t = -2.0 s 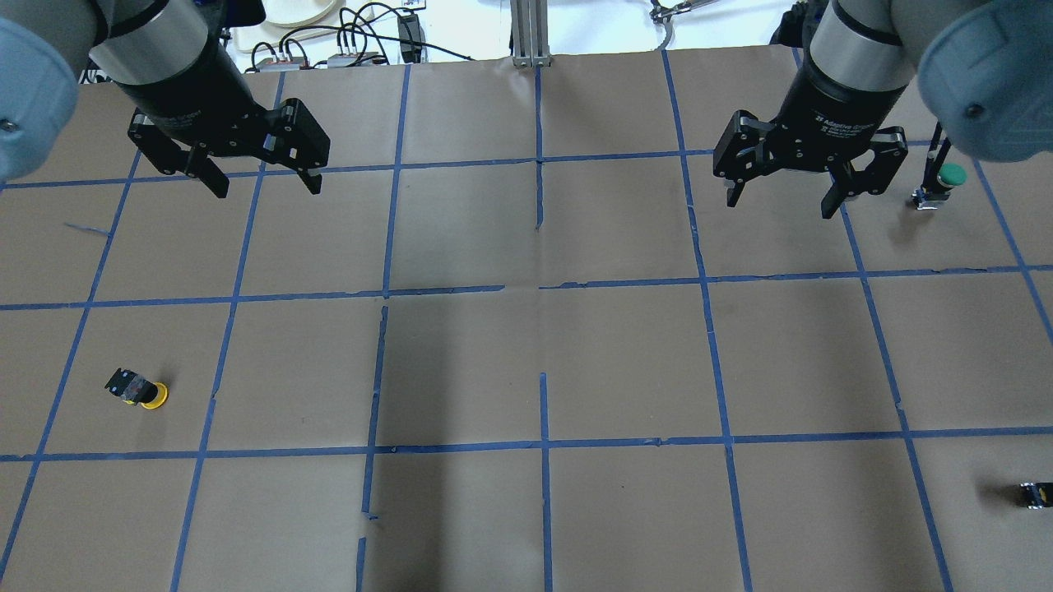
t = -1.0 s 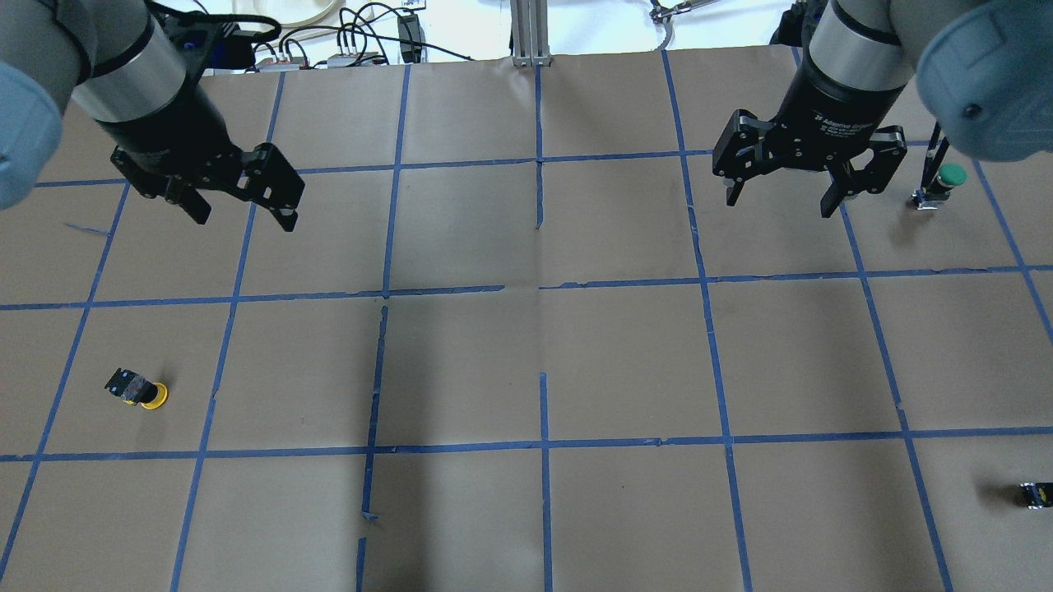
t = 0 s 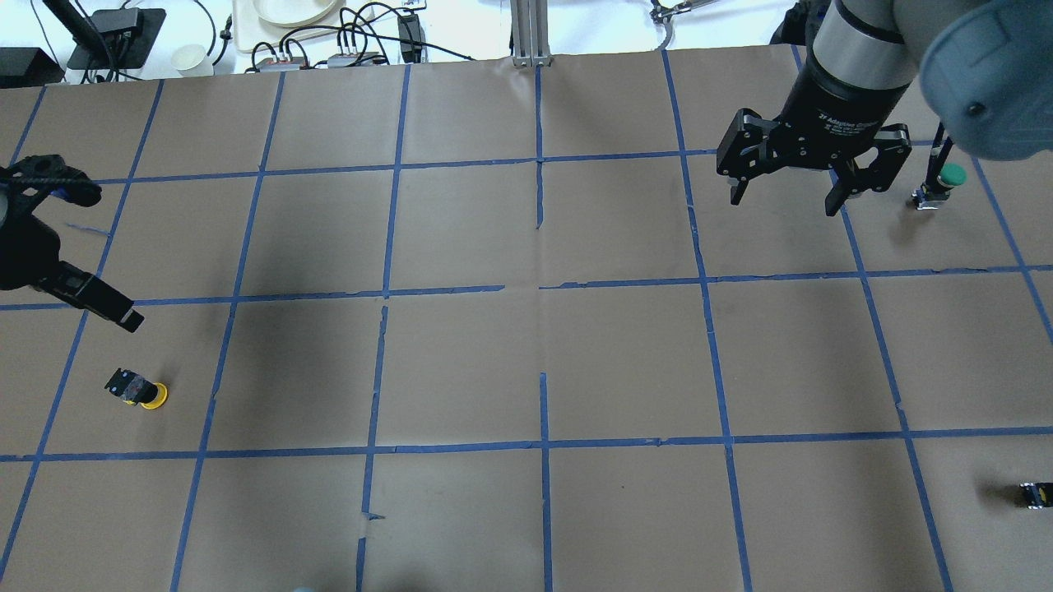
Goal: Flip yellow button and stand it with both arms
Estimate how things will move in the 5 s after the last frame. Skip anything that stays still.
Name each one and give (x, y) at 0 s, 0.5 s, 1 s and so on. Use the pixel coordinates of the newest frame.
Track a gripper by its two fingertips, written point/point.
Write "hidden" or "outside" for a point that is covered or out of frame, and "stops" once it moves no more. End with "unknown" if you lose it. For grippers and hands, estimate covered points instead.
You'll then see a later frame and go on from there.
yellow push button: (138, 390) (138, 390) (138, 390) (138, 390) (138, 390) (138, 390) (151, 376) (224, 336) (310, 293) (395, 253) (494, 193)
robot's left gripper: (72, 326)/(124, 351) (81, 346)/(133, 370) (92, 372)/(142, 393) (96, 379)/(143, 396) (108, 376)/(147, 392) (116, 380)/(145, 392) (124, 371)/(142, 379) (198, 330)/(214, 334) (329, 270)/(343, 267) (447, 219)/(460, 204) (517, 172)/(525, 146)
robot's right gripper: (737, 198)/(824, 209) (747, 207)/(839, 220) (748, 219)/(841, 231) (745, 225)/(837, 236) (748, 221)/(842, 233) (750, 220)/(845, 231) (749, 223)/(843, 236) (751, 223)/(846, 235) (714, 196)/(796, 240) (668, 115)/(712, 200) (649, 92)/(681, 187)

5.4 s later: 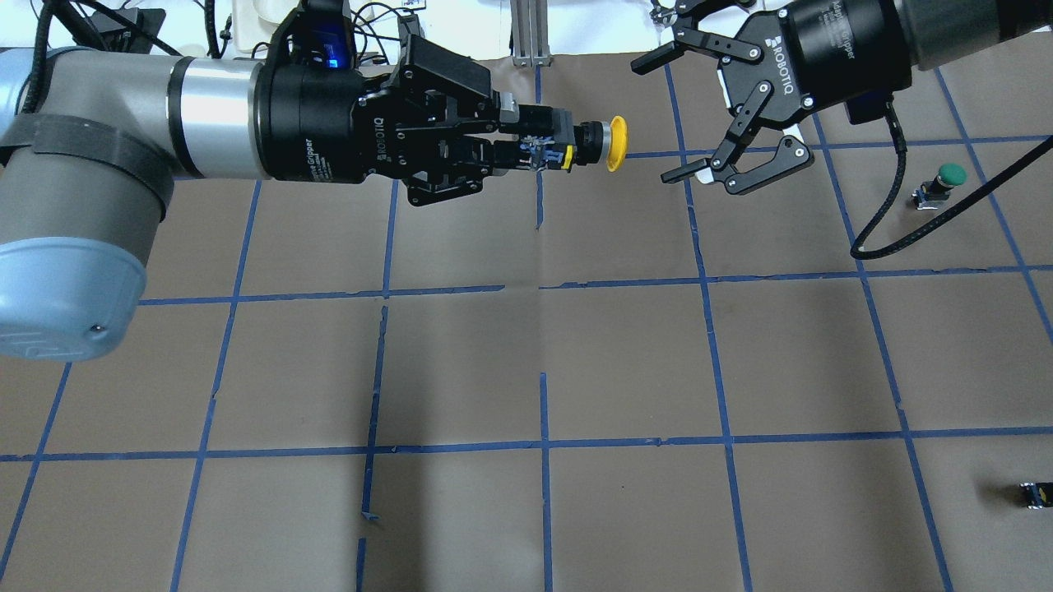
yellow push button: (573, 145) (578, 146) (584, 148) (585, 145) (586, 142) (586, 141) (586, 135) (585, 129) (616, 110) (669, 113) (741, 165)
robot's left gripper: (548, 155)/(556, 125) (560, 164)/(568, 132) (563, 157)/(570, 125) (564, 153)/(570, 120) (563, 156)/(570, 123) (563, 156)/(569, 123) (565, 155)/(571, 120) (556, 168)/(568, 103) (526, 182)/(553, 100) (494, 202)/(538, 136) (414, 228)/(477, 186)
robot's right gripper: (632, 75)/(660, 176) (614, 88)/(644, 191) (606, 93)/(635, 197) (603, 97)/(629, 198) (601, 84)/(626, 188) (597, 94)/(618, 185) (593, 118)/(604, 166) (593, 116)/(603, 162) (614, 102)/(622, 148) (693, 105)/(702, 148) (756, 165)/(776, 199)

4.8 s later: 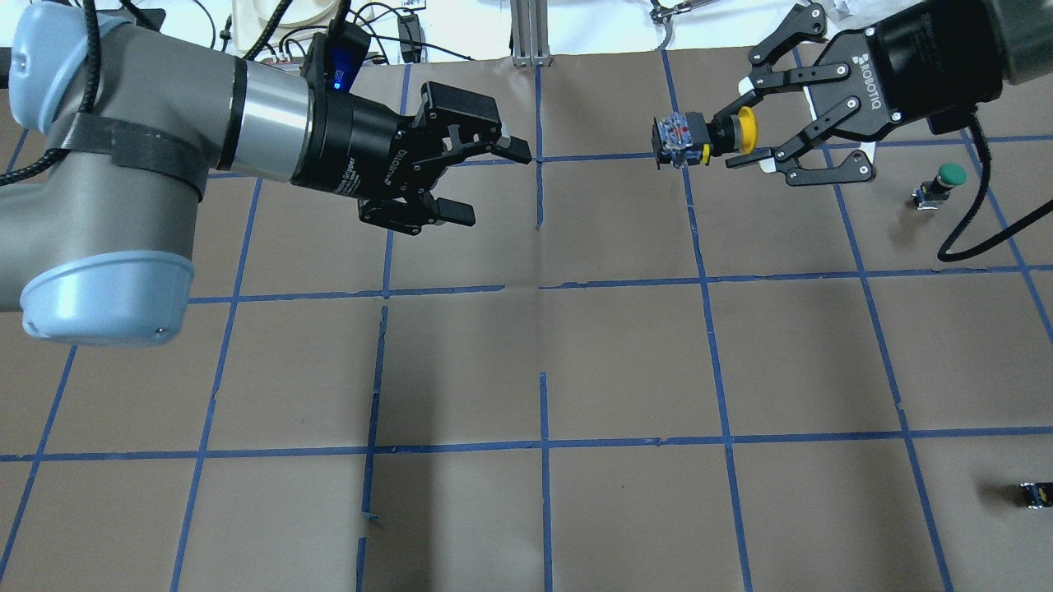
yellow push button: (704, 135) (805, 211) (874, 224) (922, 244) (969, 263) (981, 264) (984, 267) (980, 278) (976, 289) (971, 299) (969, 301)
robot's left gripper: (446, 222)/(504, 175) (351, 219)/(423, 186) (247, 199)/(337, 187) (216, 206)/(311, 200) (244, 215)/(334, 204) (240, 217)/(328, 210) (236, 216)/(324, 210) (234, 212)/(322, 205) (229, 202)/(318, 195) stops
robot's right gripper: (733, 146)/(749, 184) (805, 190)/(831, 216) (872, 199)/(906, 207) (915, 205)/(948, 203) (954, 239)/(985, 233) (968, 240)/(999, 233) (970, 256)/(1000, 249) (962, 266)/(992, 260) (962, 272)/(991, 266) (959, 280)/(987, 275) (953, 287)/(995, 281)

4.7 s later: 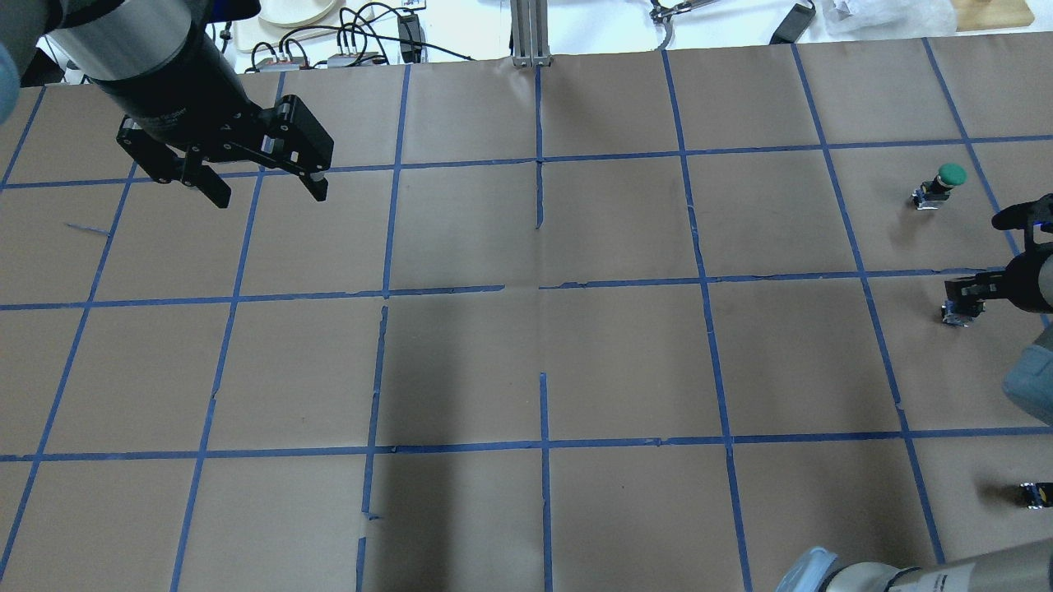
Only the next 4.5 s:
robot's left gripper: (230, 200)/(319, 193) (229, 198)/(317, 191) (223, 196)/(313, 188) (208, 194)/(297, 184) (205, 192)/(295, 183) (202, 188)/(293, 179) (201, 187)/(292, 177) (202, 188)/(293, 179) (197, 190)/(288, 181) (197, 194)/(289, 186)
robot's right gripper: (958, 283)/(987, 278) (950, 289)/(1008, 280) (971, 288)/(1044, 282) (996, 258)/outside (967, 215)/outside (850, 183)/(941, 196) (754, 188)/(852, 198) (727, 223)/(825, 231) (747, 222)/(845, 232) (752, 220)/(849, 231)

